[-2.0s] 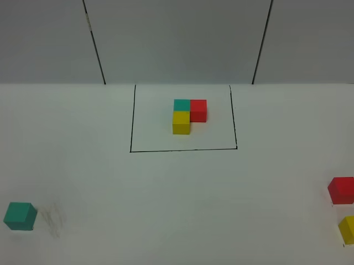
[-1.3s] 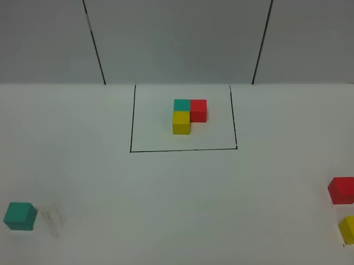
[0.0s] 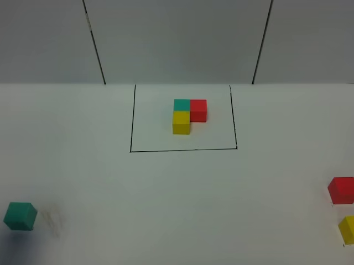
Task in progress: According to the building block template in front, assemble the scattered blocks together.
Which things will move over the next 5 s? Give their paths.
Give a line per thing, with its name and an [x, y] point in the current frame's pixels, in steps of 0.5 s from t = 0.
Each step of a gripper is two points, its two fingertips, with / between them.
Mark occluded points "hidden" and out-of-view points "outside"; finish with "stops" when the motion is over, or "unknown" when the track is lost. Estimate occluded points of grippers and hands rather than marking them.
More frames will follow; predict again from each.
teal block: [20, 216] [20, 216] [20, 216] [20, 216] [20, 216] [25, 208] [62, 176] [146, 168] [179, 180] [182, 183] [184, 179]
left gripper: outside [2, 199]/[0, 200] [19, 208]/[0, 210] [29, 213]/[1, 215] [34, 218]/[6, 218] [36, 212]/[14, 208] [69, 181]/[56, 170] [147, 183]/[145, 164] [181, 195]/[179, 173] [181, 200]/[182, 177] [182, 197]/[184, 174]

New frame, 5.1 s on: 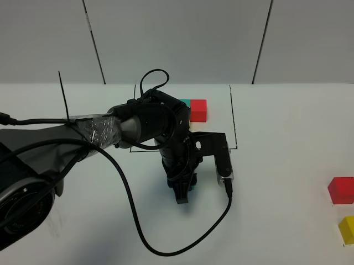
left gripper: [183, 197]/[184, 173] [184, 198]/[185, 171] [184, 202]/[184, 169] [175, 178]/[167, 144] [120, 93]/[90, 67] outside outside outside outside outside outside

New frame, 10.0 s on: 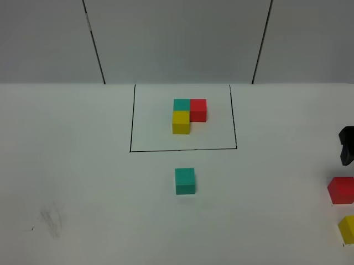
red block: [342, 190] [342, 190] [342, 190] [342, 190] [343, 191] [330, 184] [299, 165] [245, 163] [227, 164] [214, 165] [209, 173]
right gripper: [344, 163]/[353, 163] [333, 181]/[353, 180] [328, 187]/[353, 186] [328, 190]/[353, 189] [332, 189]/[353, 188] [322, 185]/[339, 180] [295, 175]/[305, 158] [249, 175]/[245, 155] [231, 175]/[226, 155] [217, 175]/[214, 156] [210, 183]/[209, 163]

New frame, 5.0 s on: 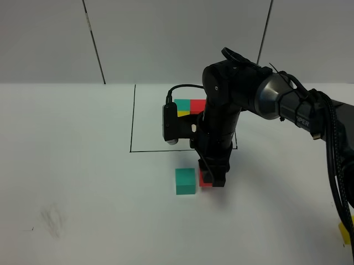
red block: [209, 173] [206, 174] [204, 177] [201, 180] stops
right gripper: [211, 183]/[209, 163] [208, 183]/[206, 164] [205, 186]/[204, 167] [203, 190]/[202, 170] [207, 186]/[213, 162] [222, 171]/[248, 143] [266, 188]/[306, 170] [316, 212]/[351, 205] [335, 222]/[353, 218] [335, 226]/[353, 224] [333, 232]/[353, 228]

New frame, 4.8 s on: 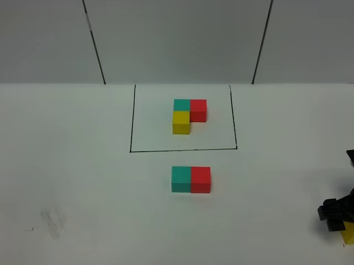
yellow block: [352, 230] [352, 229] [351, 223] [317, 197] [264, 192] [214, 196] [189, 196] [184, 194] [180, 192] stops
right gripper: [332, 230]/[353, 227] [334, 234]/[353, 229] [339, 225]/[353, 222] [307, 199]/[326, 197] [252, 190]/[278, 194] [202, 196]/[228, 198] [177, 198]/[202, 198] [172, 196]/[197, 195] [167, 193]/[192, 193] stops

